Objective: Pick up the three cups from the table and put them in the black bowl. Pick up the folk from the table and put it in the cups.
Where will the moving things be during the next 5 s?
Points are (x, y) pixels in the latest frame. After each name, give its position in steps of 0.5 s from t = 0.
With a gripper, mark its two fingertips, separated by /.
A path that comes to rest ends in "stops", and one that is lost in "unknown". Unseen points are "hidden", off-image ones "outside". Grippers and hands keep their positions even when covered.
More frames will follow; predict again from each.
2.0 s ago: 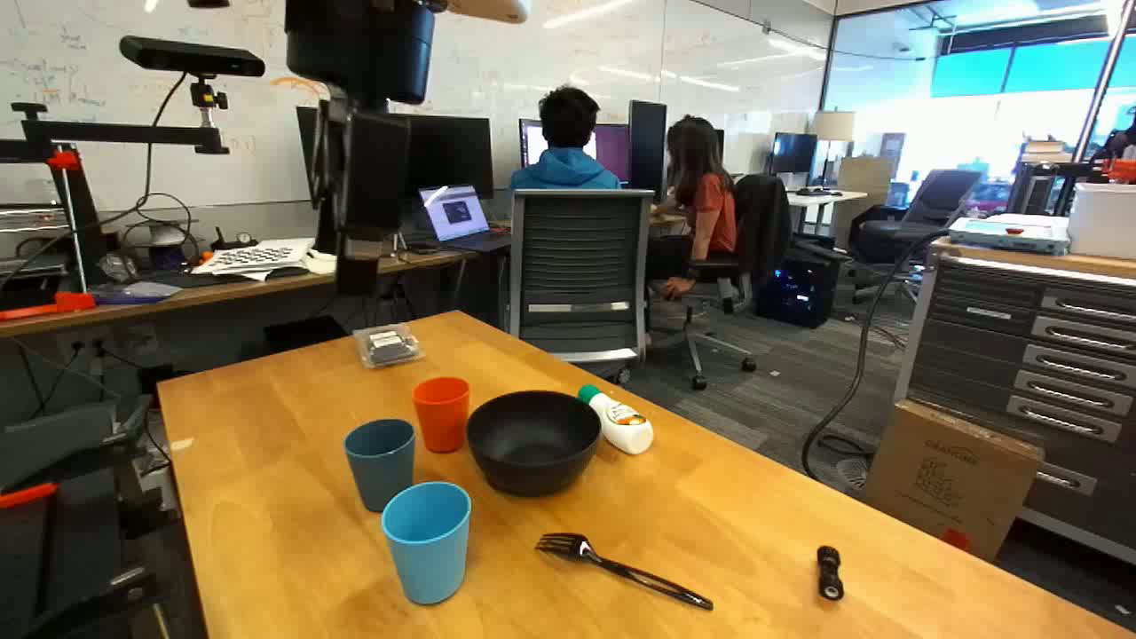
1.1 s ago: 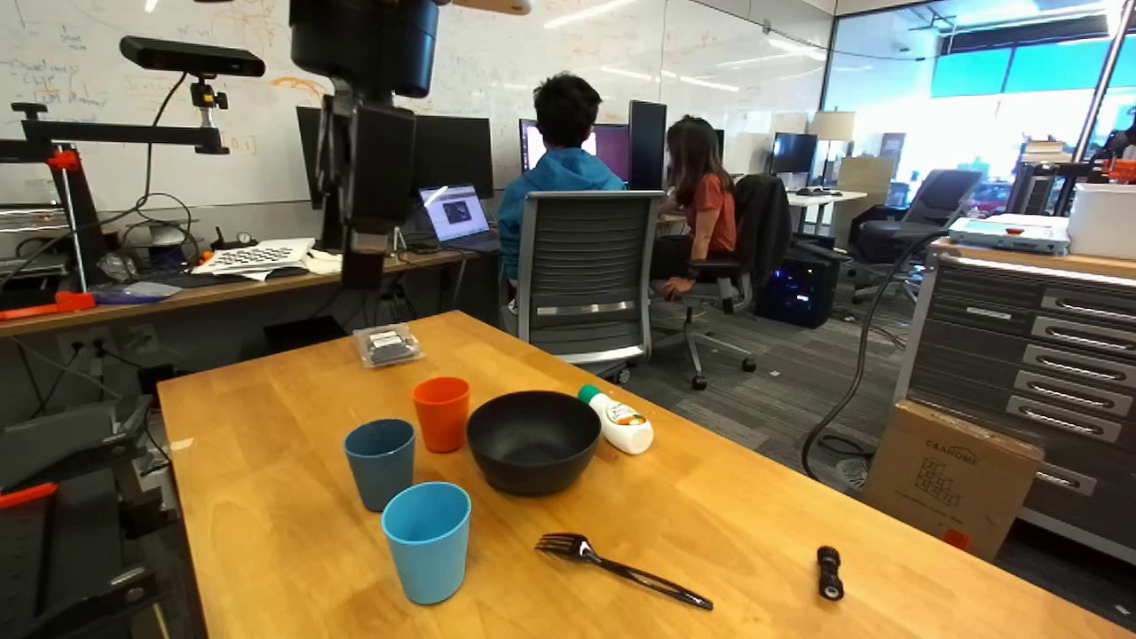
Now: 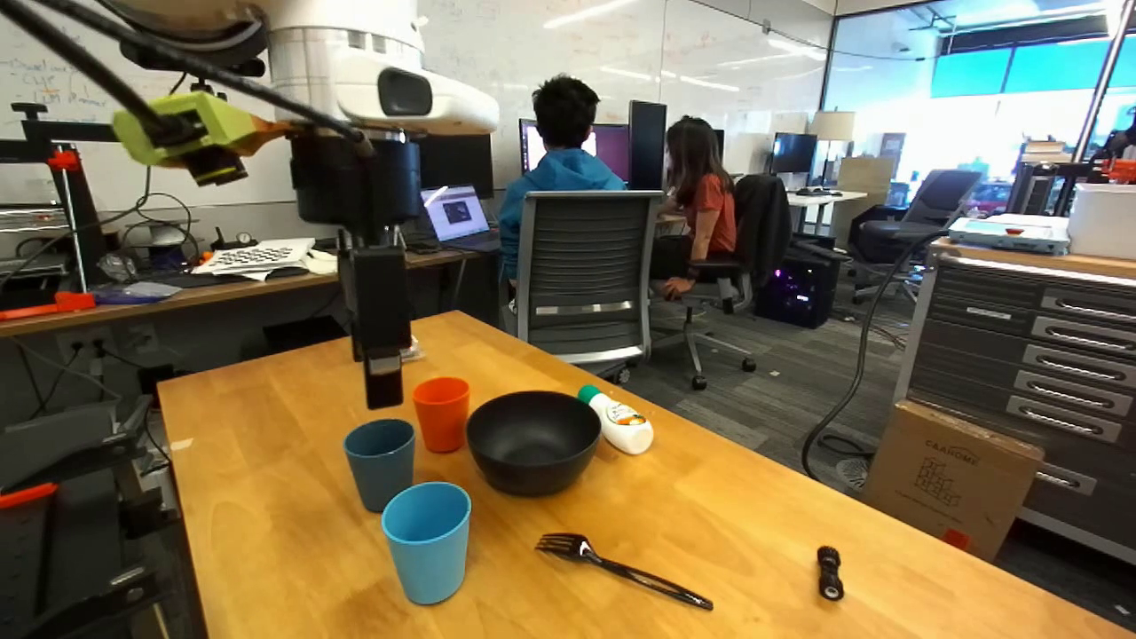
light blue cup: (428, 540) (428, 540) (428, 540) (428, 540) (428, 540) (428, 540) (437, 543) (433, 496) (434, 443) (470, 361) (495, 357)
gripper: (388, 404)/(370, 363) (392, 465)/(383, 408) (388, 524)/(397, 450) (426, 559)/(431, 479) (422, 578)/(425, 499) (426, 585)/(427, 537) (437, 558)/(437, 553) (440, 534)/(440, 530) (433, 444)/(433, 441) (476, 352)/(476, 349) (496, 356)/(496, 353)

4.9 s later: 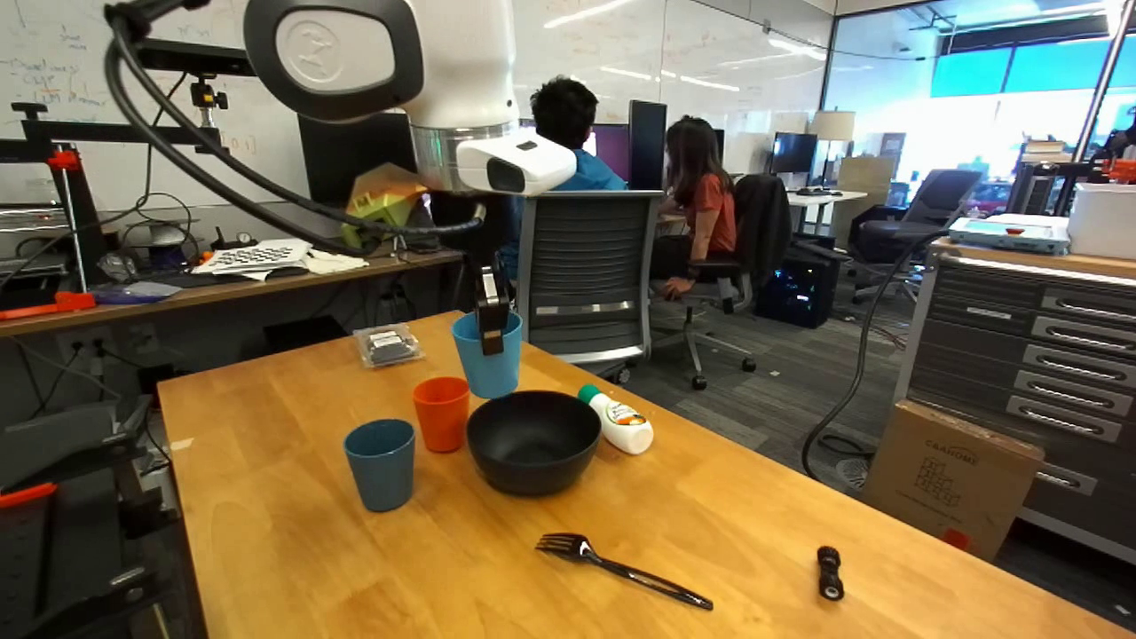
light blue cup: (490, 353) (524, 379) (531, 422) (530, 427) (528, 432) stops
gripper: (493, 352)/(492, 350) (529, 380)/(528, 378) (535, 419)/(534, 415) (542, 428)/(534, 396) (535, 386)/(519, 343) (479, 381)/(458, 339) (412, 424)/(390, 379) (381, 459)/(360, 411) (380, 486)/(363, 434) (373, 492)/(360, 448) (373, 479)/(369, 466)

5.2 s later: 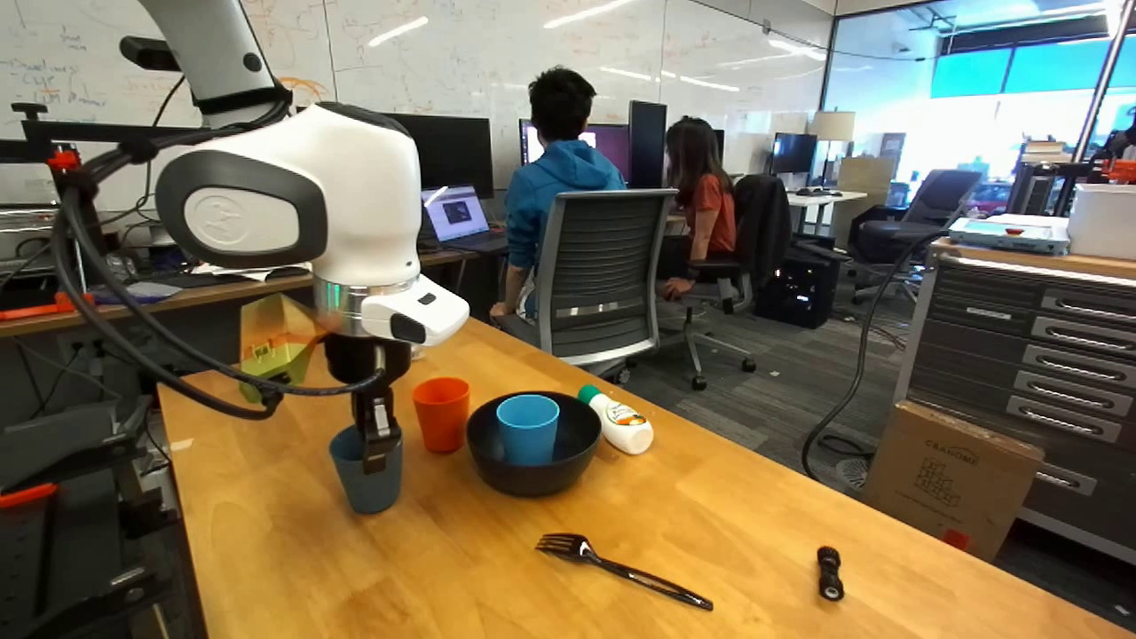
dark teal cup: (367, 467) (368, 465) (383, 440) (430, 392) (480, 360) (514, 360) (521, 400) (525, 424) stops
gripper: (374, 469)/(374, 466) (374, 468)/(373, 465) (390, 443)/(389, 441) (429, 392)/(428, 390) (498, 343)/(497, 341) (522, 354)/(521, 352) (532, 389)/(531, 387) (538, 401)/(529, 382) (532, 375)/(511, 338) (447, 381)/(431, 341) (398, 396)/(383, 352)

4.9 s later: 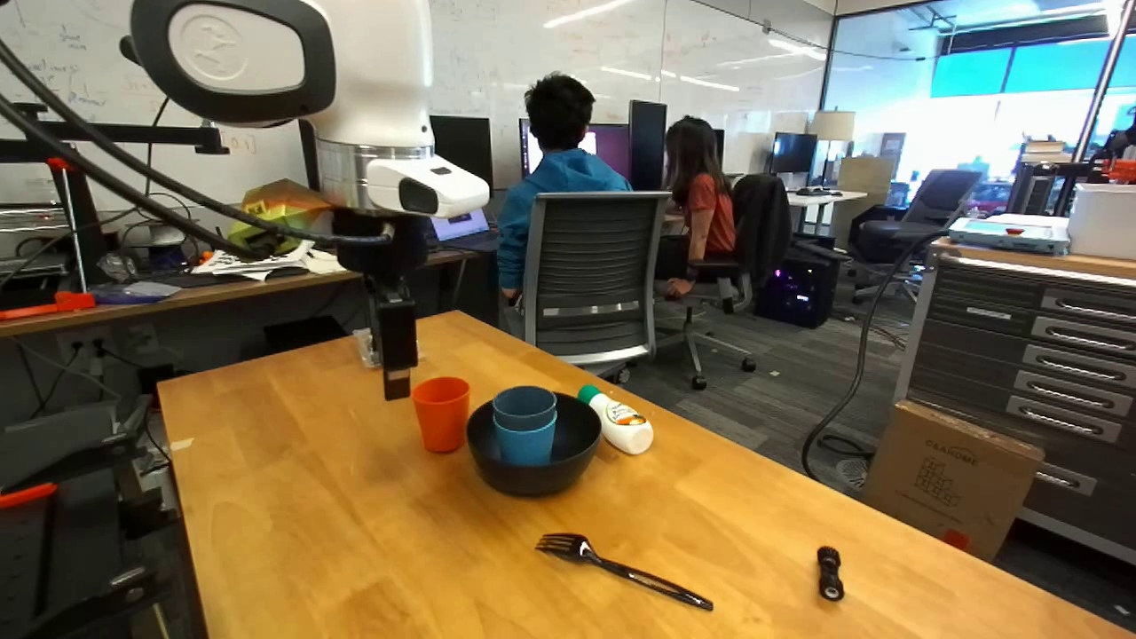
orange cup: (442, 412) (442, 412) (442, 412) (442, 412) (442, 412) (442, 412) (442, 412) (442, 412) (440, 411) (439, 390) (439, 370)
gripper: (398, 396)/(384, 352) (397, 396)/(383, 352) (400, 400)/(392, 356) (394, 393)/(389, 349) (420, 396)/(413, 354) (429, 417)/(422, 375) (435, 421)/(425, 380) (445, 430)/(436, 395) (446, 429)/(444, 418) (449, 420)/(448, 417) (440, 398)/(439, 394)

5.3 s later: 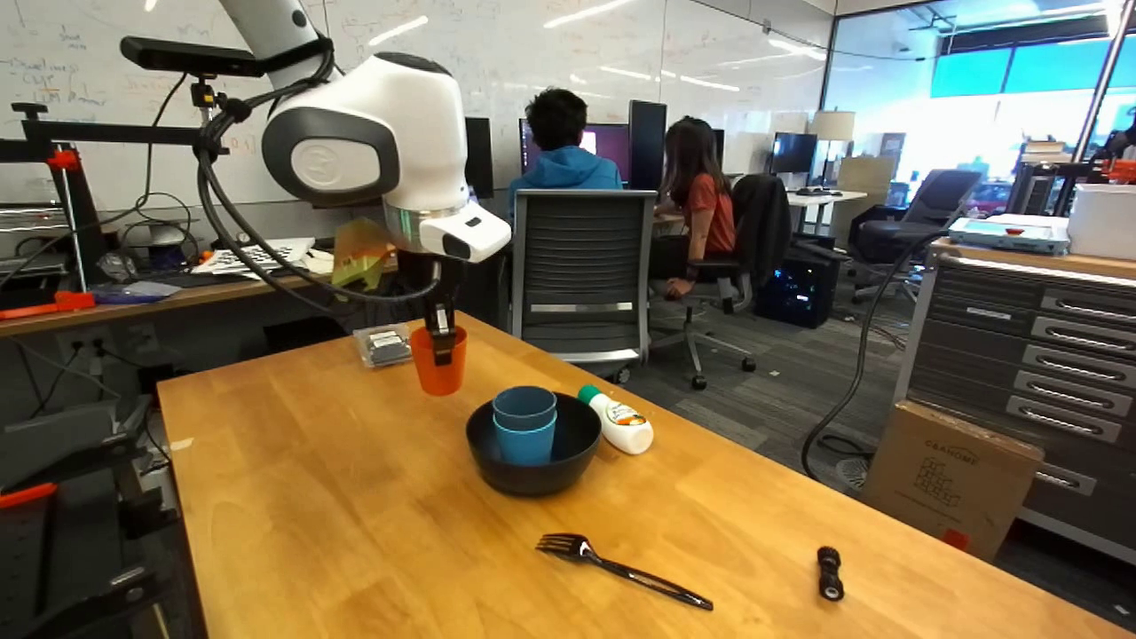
orange cup: (438, 359) (486, 333) (531, 318) (534, 366) (527, 379) (526, 392) (527, 406) stops
gripper: (444, 364)/(443, 361) (481, 310)/(479, 308) (537, 319)/(536, 316) (541, 370)/(539, 367) (533, 385)/(532, 382) (529, 393)/(522, 371) (552, 392)/(537, 346) (595, 438)/(588, 377) (585, 480)/(594, 413) (593, 521)/(608, 449) (596, 533)/(611, 462)

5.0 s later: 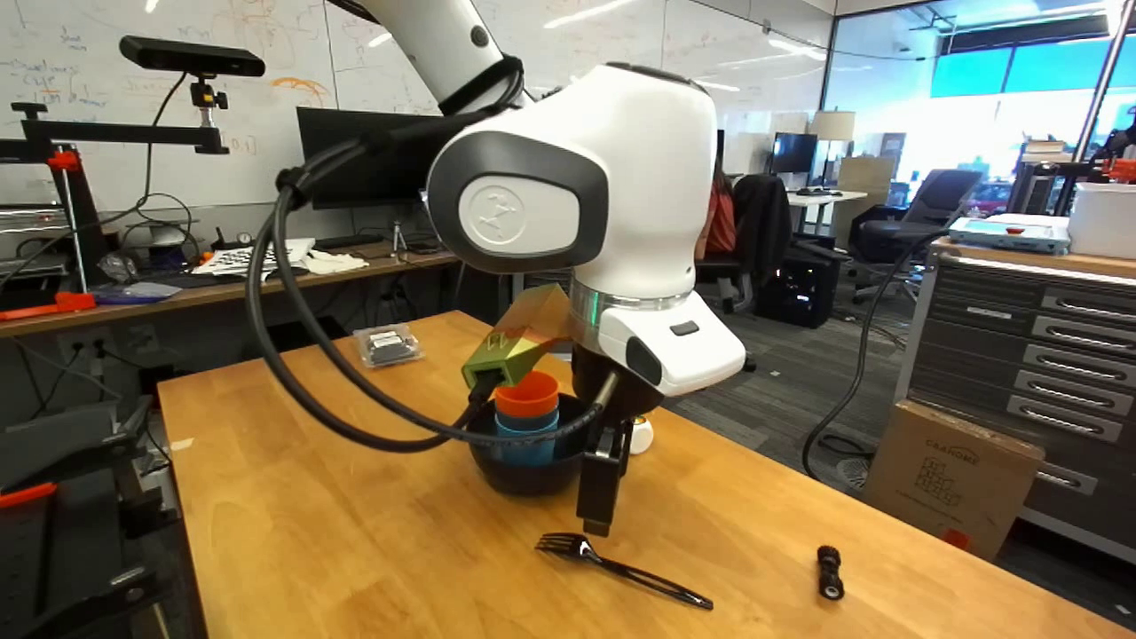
black plastic fork: (619, 570) (619, 570) (619, 570) (619, 570) (619, 570) (609, 571) (613, 559) (619, 520) (622, 439) (597, 364) (572, 325)
gripper: (596, 533)/(611, 462) (597, 542)/(612, 473) (590, 575)/(607, 503) (580, 593)/(598, 519) (579, 595)/(594, 530) (583, 580)/(588, 559) (592, 566)/(594, 556) (600, 539)/(602, 530) (609, 448)/(609, 440) (607, 362)/(604, 356) (546, 323)/(542, 319)

